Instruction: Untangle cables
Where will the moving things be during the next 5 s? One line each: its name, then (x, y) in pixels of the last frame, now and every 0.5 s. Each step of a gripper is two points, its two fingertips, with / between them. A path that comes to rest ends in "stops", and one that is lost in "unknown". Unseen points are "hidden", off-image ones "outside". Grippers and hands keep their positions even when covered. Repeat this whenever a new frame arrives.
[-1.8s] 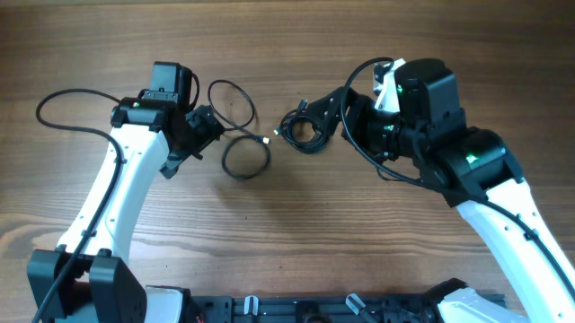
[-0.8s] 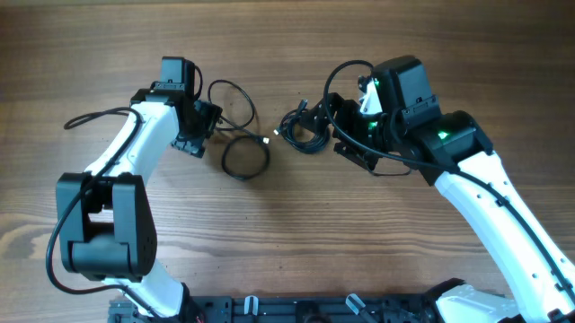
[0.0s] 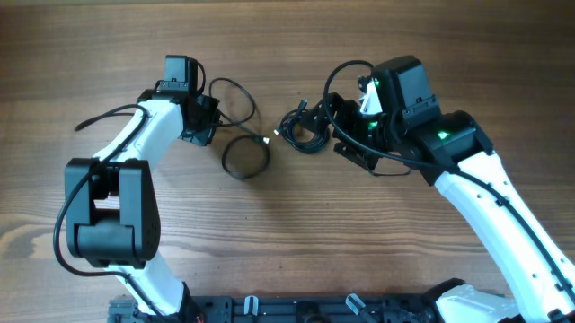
long thin black cable: (240, 133) (245, 112) (264, 112) (258, 99) (257, 91) (265, 98) (281, 119) (298, 146) (293, 155) (287, 167) (286, 173)
robot's left gripper: (214, 126)/(215, 122) (220, 102)/(220, 102) (237, 98)/(238, 98) (225, 89)/(225, 89) (226, 81)/(226, 81) (220, 90)/(220, 89) (186, 131)/(186, 131) (172, 171)/(172, 170) (173, 178)/(173, 178) (174, 188)/(174, 187) (175, 191)/(175, 191)
robot's right gripper: (302, 121)/(335, 146) (302, 123)/(336, 149) (299, 133)/(334, 153) (294, 141)/(331, 147) (278, 148)/(304, 149) (321, 152)/(321, 152) (403, 162)/(404, 163) (432, 163)/(435, 165) (409, 180)/(411, 181) (395, 193)/(398, 195) (374, 180)/(418, 195)

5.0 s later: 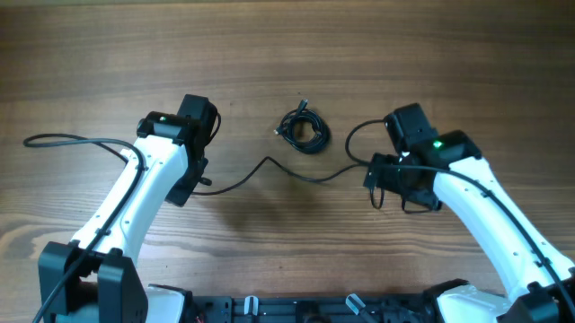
long thin black cable: (286, 173) (296, 191) (294, 191) (292, 191) (302, 183) (320, 169) (333, 157) (327, 158) (316, 170) (308, 177) (305, 176)
robot's left gripper: (175, 191)/(175, 191) (176, 189)/(176, 189) (176, 188)/(176, 188) (176, 187)/(176, 187) (176, 187)/(177, 187) (176, 187)/(176, 187) (156, 187)/(156, 187) (147, 188)/(147, 188) (145, 191)/(145, 189) stops
robot's right gripper: (374, 180)/(418, 195) (371, 160)/(412, 174) (350, 187)/(381, 202) (335, 198)/(355, 210) (361, 186)/(362, 186) (463, 162)/(464, 162) (514, 127)/(514, 128) (515, 129)/(515, 129) (510, 138)/(514, 142) (421, 123)/(440, 139) (306, 140)/(334, 165)

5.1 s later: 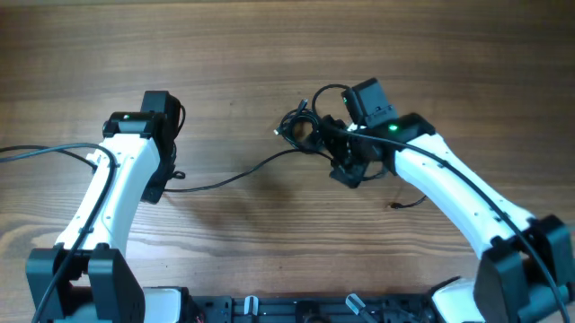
long thin black cable: (305, 176) (304, 174) (289, 155) (319, 121) (327, 89) (323, 94) (318, 101) (318, 104) (320, 105) stops
robot's left gripper: (144, 192)/(145, 189) (144, 192)/(145, 189) (141, 197)/(147, 184) (135, 210)/(153, 172) stops
robot's right gripper: (304, 144)/(330, 173) (305, 145)/(314, 157) (310, 149)/(310, 150) (337, 127)/(337, 127) (317, 97)/(317, 97) (324, 93)/(324, 93) (320, 101)/(321, 101) (321, 103)/(321, 104) (323, 103)/(323, 104) (325, 105)/(325, 105) (326, 109)/(327, 109)

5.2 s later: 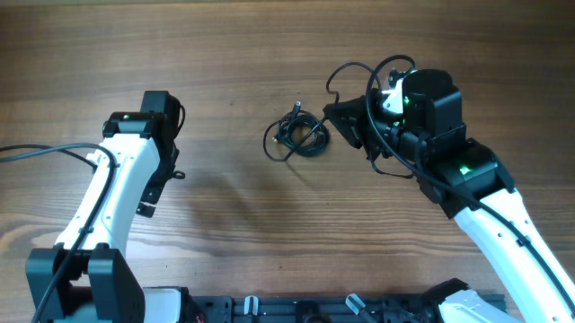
long thin black cable: (323, 109) (352, 97) (349, 56) (465, 25) (499, 13) (500, 28) (500, 30) (500, 22) (502, 25) stops
loosely looped black cable: (303, 133) (303, 140) (301, 156) stops
tightly coiled black cable: (305, 135) (303, 141) (302, 157) stops
robot's left gripper: (135, 211)/(154, 171) (135, 211)/(154, 171) (136, 211)/(155, 171) (136, 211)/(155, 171) (137, 212)/(155, 171) (137, 212)/(155, 172) (137, 212)/(155, 172) (137, 211)/(155, 171) (137, 211)/(155, 171) (137, 211)/(155, 171) (141, 191)/(157, 149)
robot's right gripper: (327, 110)/(327, 110) (349, 102)/(350, 102) (355, 56)/(355, 57) outside outside (528, 14)/(541, 53) (483, 62)/(489, 79) (480, 28)/(482, 48) (471, 37)/(475, 55) (460, 14)/(475, 50) (336, 98)/(374, 111)

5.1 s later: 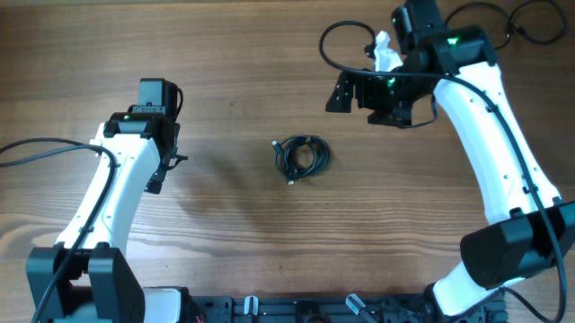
loosely looped black cable: (302, 157) (302, 157) (302, 157) (300, 156) (294, 149) (284, 118) (278, 84) (290, 85) (287, 77) (347, 26) (344, 46)
tightly coiled black cable: (303, 158) (303, 158) (303, 158) (302, 158) (301, 156) (291, 144) (276, 135) (290, 140) (284, 137) stops
robot's left gripper: (143, 183)/(157, 141) (194, 154)/(226, 125) (218, 148)/(253, 132) (177, 161)/(208, 132) (201, 155)/(230, 134) (227, 154)/(255, 137) (231, 156)/(257, 139) (251, 156)/(276, 143) (266, 148)/(268, 147) (256, 150)/(258, 149) (255, 145)/(283, 134)
robot's right gripper: (328, 108)/(369, 119) (329, 95)/(371, 103) (325, 120)/(355, 125) (306, 159)/(325, 164) (289, 146)/(290, 147) (295, 111)/(295, 111) (282, 77)/(282, 77) (287, 64)/(287, 64) (294, 53)/(294, 54) (376, 15)/(376, 16) (370, 47)/(370, 48)

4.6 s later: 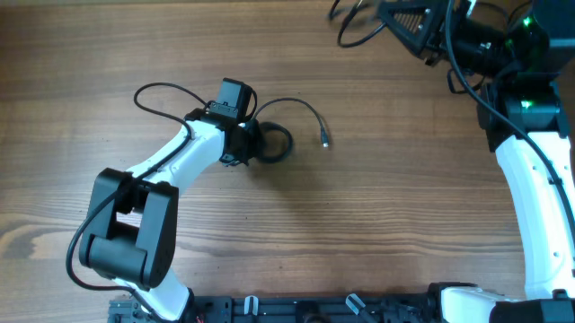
loosely looped black cable: (359, 15) (340, 53) (320, 91) (305, 112) (299, 106) (292, 100) (289, 98) (289, 103) (281, 112) (296, 119) (305, 124)
tightly coiled black cable: (279, 136) (283, 139) (286, 141) stops
robot's left gripper: (254, 150)/(257, 149) (254, 140)/(286, 129) (267, 120)/(294, 107) (274, 116)/(302, 124) (269, 112)/(270, 112) (269, 114)/(269, 114) (289, 132)/(289, 132) (296, 137)/(296, 137) (271, 144)/(271, 144) (286, 144)/(287, 144) (294, 149)/(294, 149)
robot's right gripper: (379, 12)/(379, 12) (366, 59)/(366, 59) (332, 101)/(332, 101) (314, 112)/(314, 113) (309, 104)/(316, 110) (314, 130)/(351, 135) (303, 137)/(317, 133) (306, 138)/(317, 134) (355, 128)/(372, 132) (317, 127)/(359, 142) (326, 134)/(370, 148)

